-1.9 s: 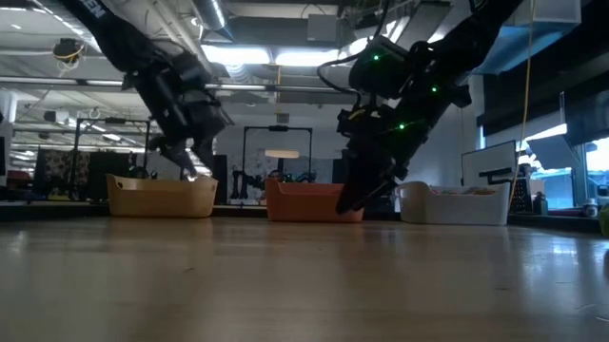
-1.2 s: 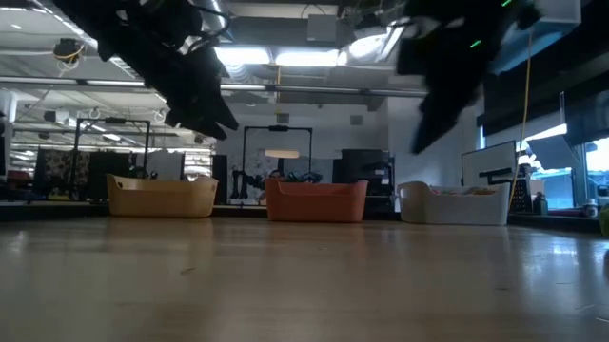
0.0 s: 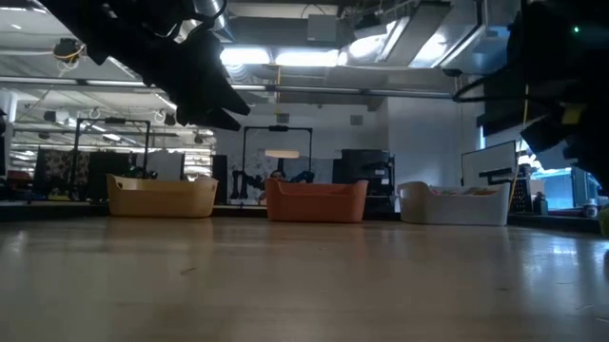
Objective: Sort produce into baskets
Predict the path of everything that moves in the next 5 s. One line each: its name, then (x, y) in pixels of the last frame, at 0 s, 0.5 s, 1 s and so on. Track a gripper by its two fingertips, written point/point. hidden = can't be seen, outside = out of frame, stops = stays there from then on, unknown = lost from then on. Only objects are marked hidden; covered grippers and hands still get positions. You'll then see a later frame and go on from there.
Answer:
pale green vegetable: (607, 221) (604, 221) (524, 174) (422, 131) (343, 117) (328, 152) (329, 183) (328, 186) (322, 191) stops
robot's left gripper: (239, 126)/(247, 111) (239, 126)/(247, 111) (238, 129)/(245, 115) (238, 128)/(245, 115) (245, 118)/(252, 103) stops
robot's right gripper: outside outside (531, 169)/(522, 170) (392, 111)/(392, 114) (332, 108)/(336, 109) (318, 155)/(323, 154) (325, 190)/(331, 187) (323, 193)/(333, 188) (313, 174)/(322, 169) (321, 191)/(329, 185) (323, 170)/(330, 164)

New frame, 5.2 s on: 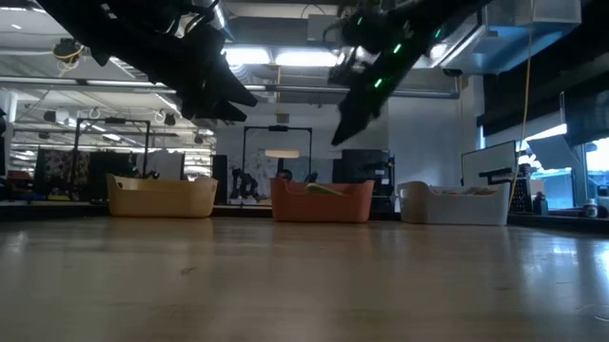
dark green cucumber: hidden hidden hidden hidden hidden hidden hidden (603, 226) (526, 169) (425, 129) (340, 106)
robot's left gripper: (245, 117)/(254, 102) (244, 119)/(253, 105) (243, 121)/(252, 107) (238, 129)/(246, 116) (240, 125)/(249, 112) (240, 125)/(249, 112) (239, 128)/(248, 114) (239, 128)/(248, 114) (245, 116)/(252, 102) (256, 84)/(257, 62) (255, 92)/(259, 73)
robot's right gripper: (335, 142)/(340, 138) (427, 106)/(422, 115) (533, 112)/(511, 124) outside/(583, 119) outside outside outside outside (564, 184)/(540, 195) (380, 121)/(377, 126) (345, 116)/(347, 114)

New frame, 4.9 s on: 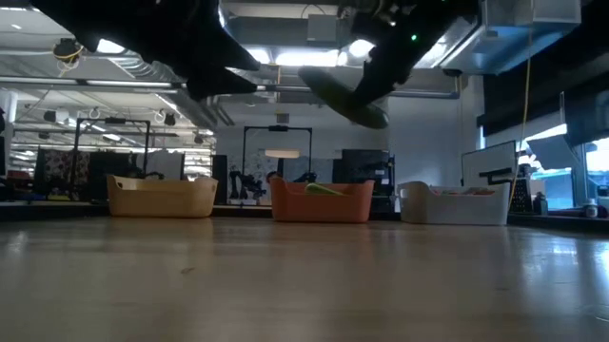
dark green cucumber: (344, 97) (329, 141) (326, 172) (325, 178) (324, 184) stops
robot's left gripper: (255, 87)/(258, 66) (261, 113)/(268, 96) (261, 123)/(269, 110) stops
robot's right gripper: (348, 111)/(350, 110) (329, 154)/(333, 151) (331, 186)/(333, 182) (332, 190)/(335, 183) (331, 167)/(335, 160) (342, 121)/(343, 119) (411, 127)/(399, 133) (533, 143)/(507, 140) (596, 161)/(562, 154) outside/(607, 185) outside/(607, 197)

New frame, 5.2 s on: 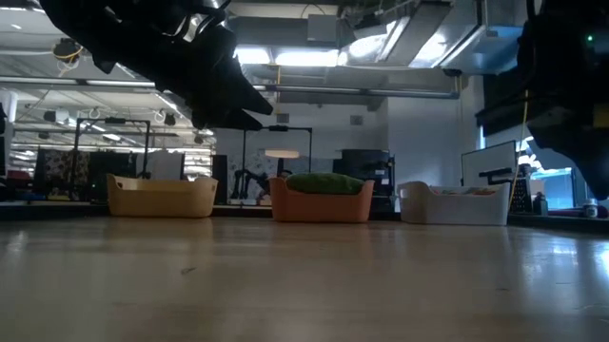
round green fruit: hidden hidden hidden (493, 180) (419, 143) (360, 108) (337, 85) (316, 73) (295, 66) (286, 49) (283, 38)
robot's left gripper: (261, 125)/(270, 110) (260, 126)/(269, 111) (260, 126)/(269, 111) (261, 125)/(269, 111) (264, 120)/(272, 101) (274, 99)/(278, 73) (277, 96)/(281, 65) (279, 90)/(280, 54) (281, 83)/(285, 46) (284, 65)/(285, 25) (286, 48)/(285, 15)
robot's right gripper: outside/(607, 197) outside outside (571, 211)/(549, 202) (414, 152)/(407, 147) (350, 106)/(351, 103) (336, 92)/(338, 90) (310, 84)/(312, 83) (292, 67)/(297, 69) (281, 42)/(286, 47) (277, 29)/(282, 35)

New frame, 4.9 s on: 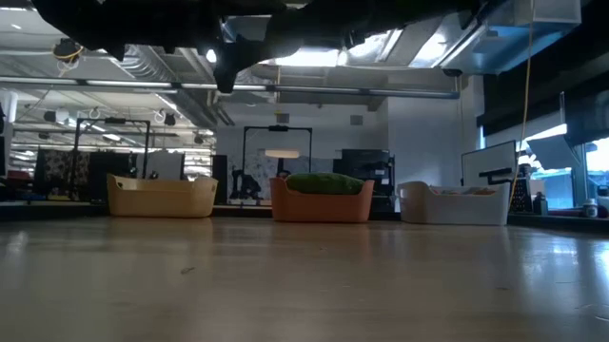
round green fruit: (283, 35) (285, 48) (280, 64) (245, 91) (209, 118) (185, 142) (169, 174) hidden hidden hidden hidden
robot's left gripper: (286, 49)/(285, 14) (287, 48)/(285, 18) (285, 67)/(285, 40) (263, 94)/(268, 75) (205, 119)/(217, 112) (178, 141)/(193, 139) (163, 170)/(179, 171) (158, 175)/(179, 176) (178, 145)/(198, 141) (212, 118)/(223, 105) (225, 109)/(232, 92)
robot's right gripper: (277, 28)/(282, 35) (276, 30)/(283, 38) (313, 85)/(319, 85) (366, 149)/(366, 150) (376, 189)/(377, 189) (372, 186)/(374, 187) (371, 185)/(373, 186) (371, 185)/(373, 186) (369, 183)/(371, 184) (423, 155)/(411, 167) (557, 158)/(516, 177)

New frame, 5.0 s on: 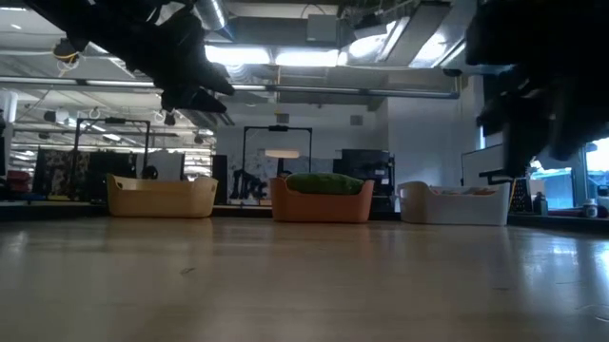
round red fruit: hidden hidden hidden hidden hidden hidden hidden hidden (376, 140) (194, 168) (11, 196)
robot's left gripper: (225, 109)/(232, 92) (225, 109)/(232, 92) (224, 110)/(232, 93) (224, 110)/(232, 93) (224, 110)/(232, 93) (224, 110)/(232, 93) (224, 110)/(232, 93) (225, 107)/(231, 89) (240, 102)/(244, 81) (253, 109)/(255, 90) (186, 114)/(177, 87)
robot's right gripper: (557, 158)/(516, 177) outside outside outside outside outside outside (535, 143)/(518, 139) (416, 118)/(410, 117) (366, 144)/(366, 146) (359, 139)/(361, 142)

